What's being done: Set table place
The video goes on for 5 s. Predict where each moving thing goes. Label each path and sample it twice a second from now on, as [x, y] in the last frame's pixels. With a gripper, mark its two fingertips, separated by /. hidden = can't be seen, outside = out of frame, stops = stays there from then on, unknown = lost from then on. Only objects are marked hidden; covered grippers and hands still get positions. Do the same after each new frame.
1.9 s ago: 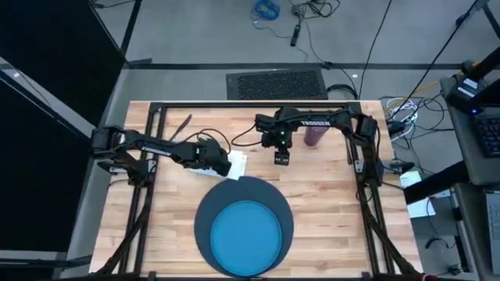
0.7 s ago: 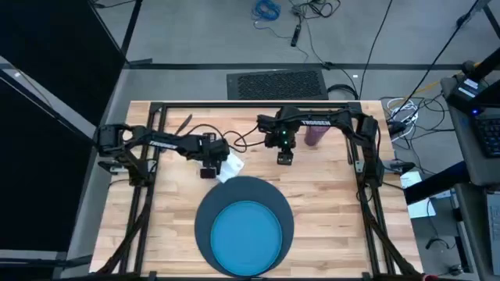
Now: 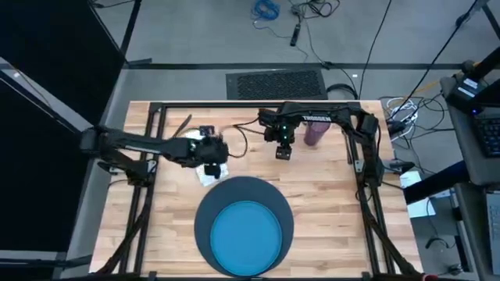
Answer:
white folded napkin: [205, 158] [205, 160] [205, 160] [205, 160] [205, 160] [205, 160] [205, 160] [205, 160] [205, 161] [188, 174] [180, 190]
left gripper: [208, 147]/[212, 160] [204, 141]/[211, 154] [203, 136]/[211, 148] [203, 133]/[210, 145] [201, 135]/[209, 147] [199, 136]/[206, 149] [197, 138]/[204, 151] [199, 148]/[205, 161] [202, 157]/[205, 170] [188, 171]/[191, 185] [181, 186]/[182, 200]

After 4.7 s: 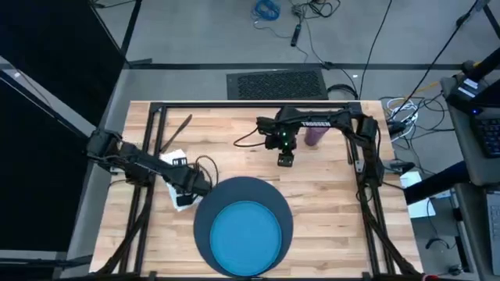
white folded napkin: [181, 180] [179, 197] [177, 214] [177, 225] [179, 226] [180, 227] stops
left gripper: [182, 177]/[185, 191] [181, 193]/[179, 206] [180, 208]/[173, 221] [180, 217]/[171, 230] [180, 212]/[174, 225] [174, 204]/[178, 217] [176, 197]/[181, 211] [180, 197]/[182, 211] stops

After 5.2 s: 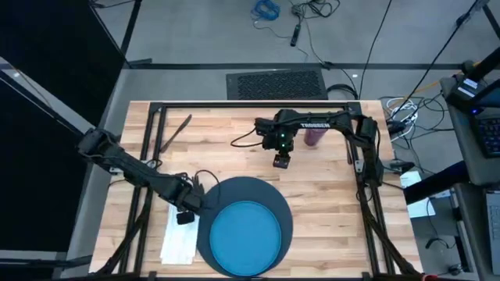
left gripper: [184, 196]/[186, 210] [180, 187]/[182, 201] [185, 160]/[193, 173] [167, 119]/[175, 126] [184, 126]/[192, 135] [186, 122]/[193, 130] [185, 119]/[192, 127] [186, 118]/[193, 126] [189, 121]/[195, 130] [188, 128]/[196, 138] [187, 133]/[196, 144]
right gripper: [281, 134]/[279, 149] [282, 134]/[280, 149] [276, 127]/[276, 142] [291, 128]/[290, 140] [314, 138]/[310, 151] [328, 139]/[320, 149] [338, 130]/[329, 140] [342, 123]/[334, 133] [342, 124]/[333, 134] [342, 128]/[334, 139] [343, 132]/[335, 142]

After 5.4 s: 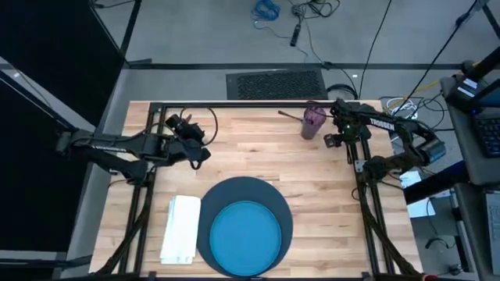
metal fork: [347, 144] [347, 144] [345, 144] [344, 142] [344, 129] [342, 119] [327, 114] [305, 121] [281, 132] [269, 127] [260, 129]
left gripper: [187, 133]/[196, 144] [187, 133]/[196, 144] [187, 133]/[196, 144] [188, 133]/[197, 144] [191, 133]/[200, 145] [196, 133]/[204, 144] [206, 129]/[214, 139] [222, 129]/[229, 138] [244, 131]/[249, 139] [250, 126]/[256, 133] [250, 126]/[256, 133]
right gripper: [345, 131]/[337, 140] [347, 132]/[340, 140] [345, 135]/[340, 139] [343, 135]/[341, 137] [344, 124]/[342, 127] [342, 116]/[340, 118] [328, 112]/[327, 114] [303, 124]/[303, 126] [278, 136]/[278, 138] [267, 129]/[267, 131] [259, 132]/[258, 133]

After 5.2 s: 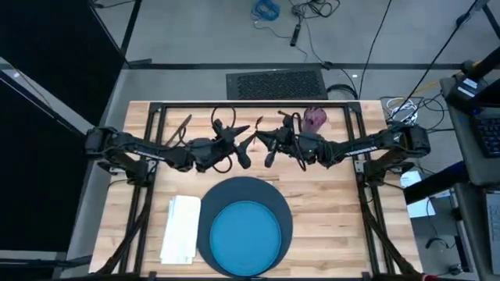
metal fork: [256, 130] [256, 131] [256, 132] [253, 133] [246, 134] [224, 142] [196, 186] [176, 221] [191, 219] [187, 222] [187, 226]
left gripper: [251, 126]/[256, 133] [253, 128]/[257, 133] [256, 131]/[258, 133] [256, 130]/[257, 132] [252, 128]/[252, 130] [230, 139]/[231, 141] [199, 183]/[200, 184] [177, 218]/[178, 219] [189, 218]/[191, 219] [186, 222]/[188, 223] [185, 226]/[187, 227]
right gripper: [255, 133]/[255, 134] [255, 134]/[255, 135] [255, 135]/[255, 136] [256, 134]/[255, 138] [261, 131]/[257, 138] [275, 123]/[270, 131] [276, 124]/[271, 132] [276, 127]/[272, 135] [274, 136]/[270, 144] [275, 148]/[271, 156] [275, 152]/[271, 160]

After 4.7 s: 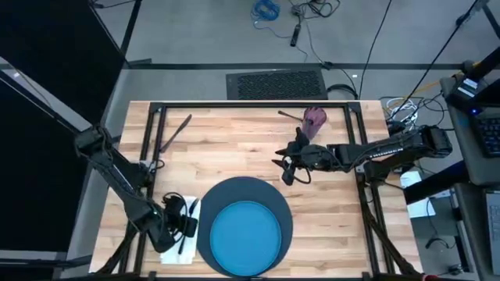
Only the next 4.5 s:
left gripper: [186, 226]/[188, 226] [184, 226]/[187, 227] [182, 225]/[187, 227] [179, 223]/[187, 227] stops

